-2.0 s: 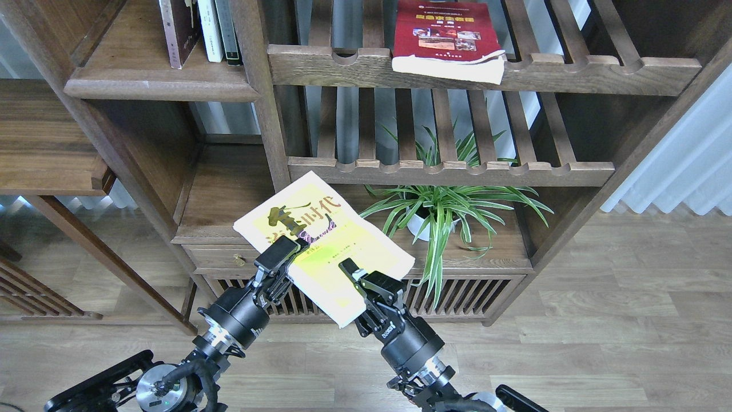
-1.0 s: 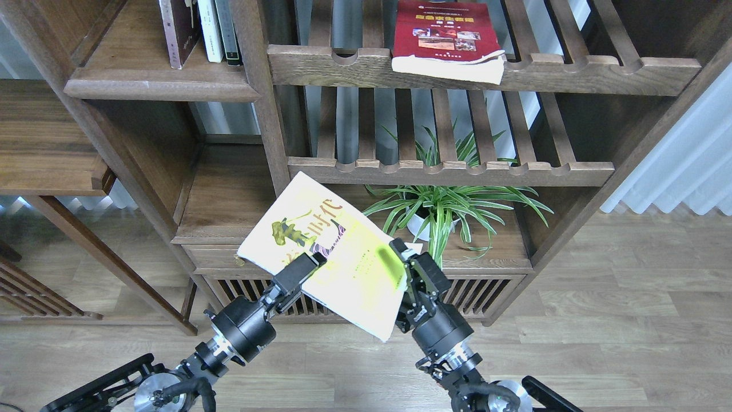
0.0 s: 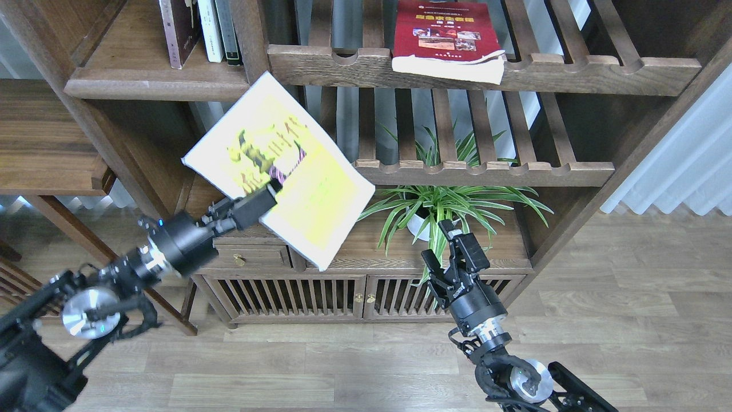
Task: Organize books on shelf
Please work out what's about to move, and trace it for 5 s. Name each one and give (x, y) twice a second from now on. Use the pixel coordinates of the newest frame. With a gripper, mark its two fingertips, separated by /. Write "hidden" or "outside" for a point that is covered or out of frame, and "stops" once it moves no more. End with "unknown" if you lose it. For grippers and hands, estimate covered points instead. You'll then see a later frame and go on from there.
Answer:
yellow and white book: (278, 171) (234, 89) (188, 46) (134, 18) hidden hidden hidden (67, 9) (81, 9) stops
robot's left gripper: (288, 179)/(291, 184) (246, 94)/(251, 100) (176, 29)/(183, 36) outside outside outside outside outside outside outside outside
robot's right gripper: (452, 234)/(411, 244) (450, 226)/(409, 237) (448, 225)/(407, 237) (446, 222)/(405, 235) (442, 214)/(401, 227) (443, 213)/(402, 225) (434, 208)/(393, 221) (430, 209)/(389, 222) (420, 215)/(379, 230) (408, 220)/(367, 238) (407, 220)/(367, 237)

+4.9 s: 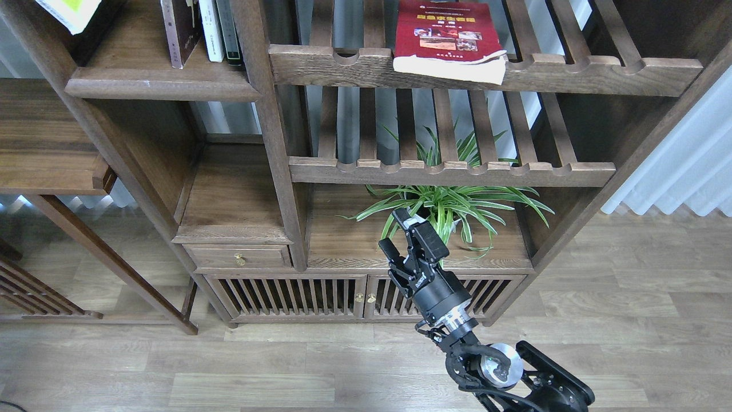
yellow and white book: (72, 7) (97, 9) (126, 14) (135, 15) (139, 21) (140, 24) (142, 25) (145, 26) (145, 26) hidden (145, 26)
robot's right gripper: (407, 219)/(367, 237) (406, 219)/(366, 237) (404, 220)/(364, 239) (404, 223)/(364, 242) (406, 225)/(366, 243) (406, 226)/(366, 245) (406, 221)/(366, 240) (411, 199)/(369, 217) (464, 154)/(418, 167) (478, 125)/(431, 135) (468, 100)/(419, 111)

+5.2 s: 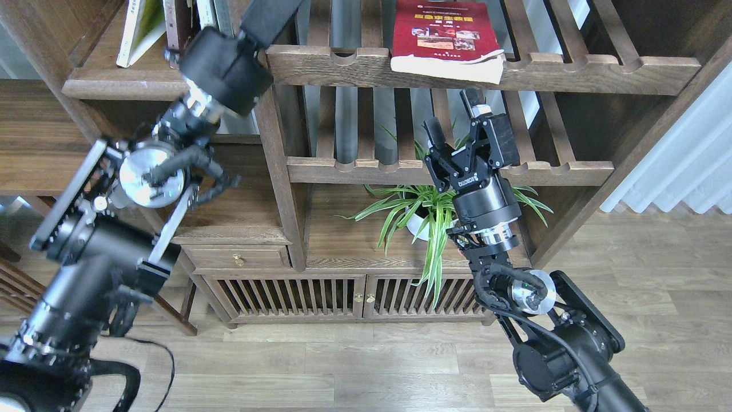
red book: (447, 38) (447, 38) (447, 38) (447, 38) (447, 38) (448, 36) (453, 29) (464, 21) (483, 29) (491, 74) (499, 120)
robot's left gripper: outside (281, 25)/(340, 81) (288, 51)/(342, 105) (299, 58)/(352, 112) (302, 64)/(354, 118) (310, 71)/(361, 125) (310, 71)/(361, 125) (304, 97)/(353, 147) (294, 105)/(342, 152) (279, 99)/(333, 141) (273, 111)/(327, 148)
robot's right gripper: (465, 100)/(416, 111) (462, 81)/(411, 93) (455, 71)/(402, 86) (448, 60)/(396, 75) (453, 55)/(405, 70) (458, 42)/(422, 54) (457, 37)/(433, 45) (464, 31)/(462, 31) (487, 53)/(486, 53) (503, 97)/(501, 98) (501, 148)/(499, 149)

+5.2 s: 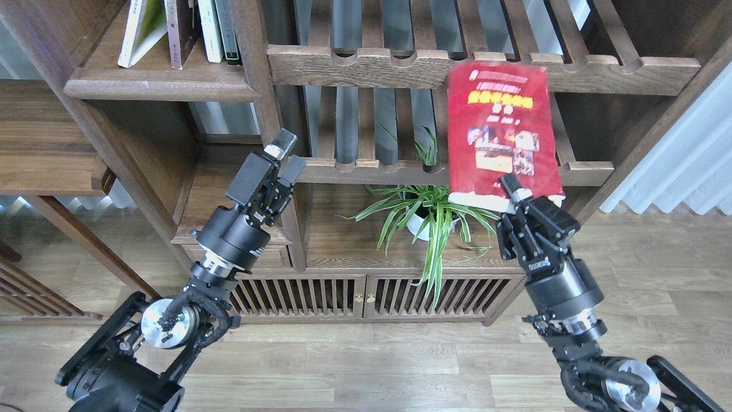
red book: (502, 137) (481, 171) (446, 193) (404, 209) (387, 216) (359, 230) (349, 236) stops
robot's left gripper: (277, 128)/(330, 162) (298, 175)/(346, 205) (266, 173)/(311, 194) (278, 182)/(318, 206) (301, 201)/(338, 230) (314, 208)/(350, 239) (324, 214)/(357, 246) (331, 213)/(360, 243) (334, 217)/(359, 245) (350, 224)/(360, 235) (358, 237)/(361, 241)
robot's right gripper: (496, 175)/(494, 176) (471, 203)/(470, 204) (437, 223)/(435, 224) (408, 231)/(406, 232) (389, 243)/(388, 244) (359, 258)/(357, 259) (353, 265)/(351, 267) stops

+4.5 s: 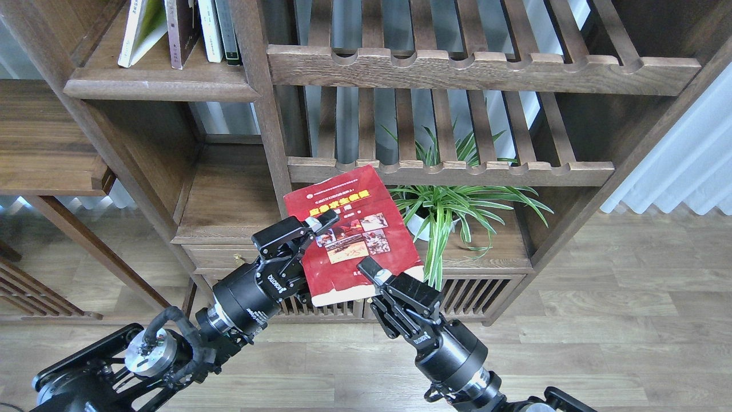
red book: (353, 236) (354, 235) (359, 240) (356, 240) (345, 248) (323, 253) (295, 217) (262, 125) (204, 40) (106, 6) hidden
robot's left gripper: (349, 223)/(360, 235) (357, 238)/(360, 241) (358, 240)/(361, 244) (357, 239)/(360, 243) (350, 270)/(352, 276) (322, 262)/(324, 267) (295, 238)/(296, 242) (272, 153)/(273, 157) (214, 32)/(217, 37) outside outside
robot's right gripper: (354, 264)/(353, 266) (354, 264)/(351, 266) (365, 255)/(344, 274) (388, 243)/(356, 270) (468, 209)/(433, 224) (460, 189)/(424, 204) (459, 195)/(423, 210) (461, 202)/(426, 217) (455, 196)/(420, 211) (437, 190)/(401, 207) (428, 183)/(393, 199)

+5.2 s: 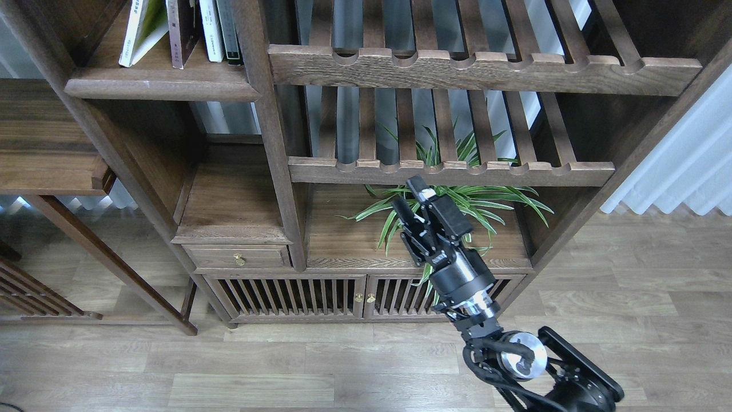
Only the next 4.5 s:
red book: hidden hidden hidden hidden hidden (51, 5) (84, 6) (87, 1) hidden (102, 25)
robot's right gripper: (414, 180)/(379, 197) (392, 182)/(356, 201) (385, 185)/(350, 204) (375, 183)/(340, 205) (368, 183)/(333, 205) (367, 180)/(331, 202) (368, 183)/(333, 204) (366, 181)/(331, 202) stops

